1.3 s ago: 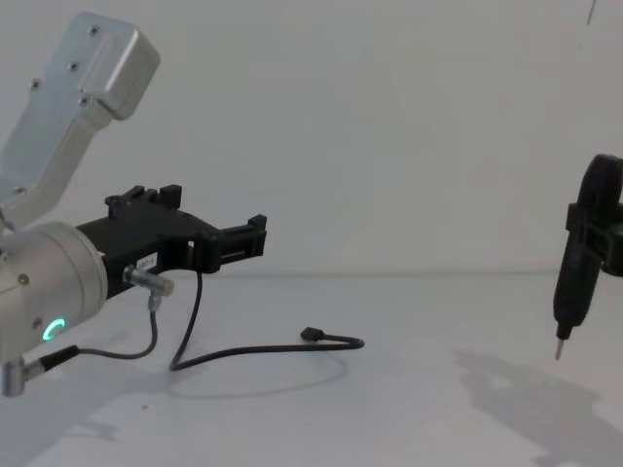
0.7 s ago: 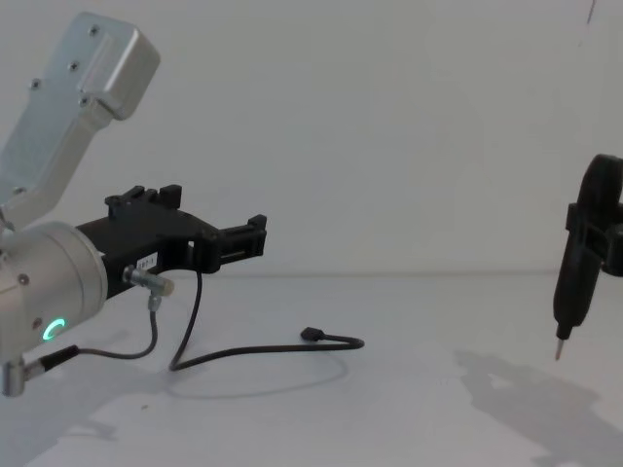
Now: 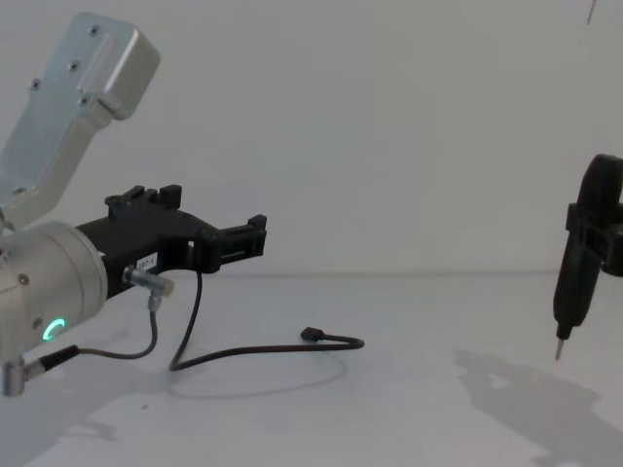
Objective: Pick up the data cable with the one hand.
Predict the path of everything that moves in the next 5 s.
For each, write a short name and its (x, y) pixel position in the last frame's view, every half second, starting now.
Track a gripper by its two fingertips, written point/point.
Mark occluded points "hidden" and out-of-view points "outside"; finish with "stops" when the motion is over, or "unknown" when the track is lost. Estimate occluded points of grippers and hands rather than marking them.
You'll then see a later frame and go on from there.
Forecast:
black data cable: (206, 326) (206, 326) (206, 326) (206, 326) (206, 326) (206, 326) (206, 329) (204, 332) (201, 333) (205, 326) (218, 309)
left gripper: (173, 197)/(259, 234) (221, 225)/(298, 271) (268, 253)/(338, 307) (317, 281)/(375, 345) (329, 295)/(384, 354) (326, 309)/(379, 362) (321, 327)/(372, 377) (323, 340)/(361, 378) (332, 351)/(348, 369) (347, 345)/(352, 353) (372, 313)/(378, 323)

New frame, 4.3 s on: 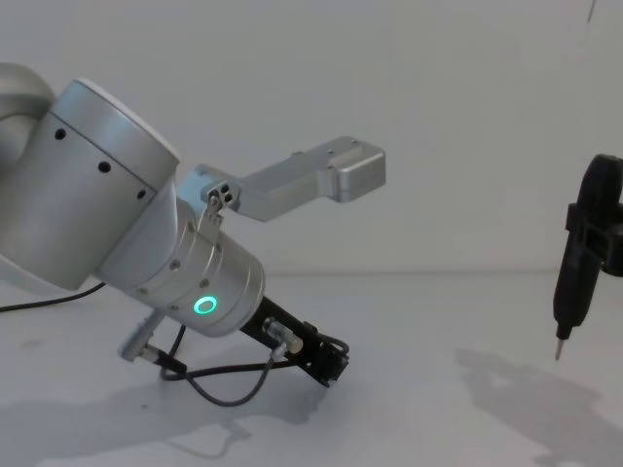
black data cable: (200, 333) (213, 316) (226, 299) (238, 289) (235, 307) (230, 320) stops
black voltage tester pen: (588, 247) (588, 247) (588, 247) (604, 219) (621, 161) (621, 125) (555, 150) (496, 173) (471, 183) stops
left gripper: (337, 357)/(342, 365) (362, 326)/(367, 335) (386, 295)/(393, 305) (407, 277)/(415, 289) (391, 315)/(397, 329) (378, 338)/(382, 352) (374, 343)/(378, 358) (372, 347)/(375, 363) stops
right gripper: (571, 217)/(590, 234) (571, 217)/(590, 234) (571, 217)/(590, 234) (588, 193)/(607, 207) outside outside outside (486, 142)/(500, 151) (460, 154)/(473, 162) (459, 154)/(470, 162) (459, 159)/(471, 167)

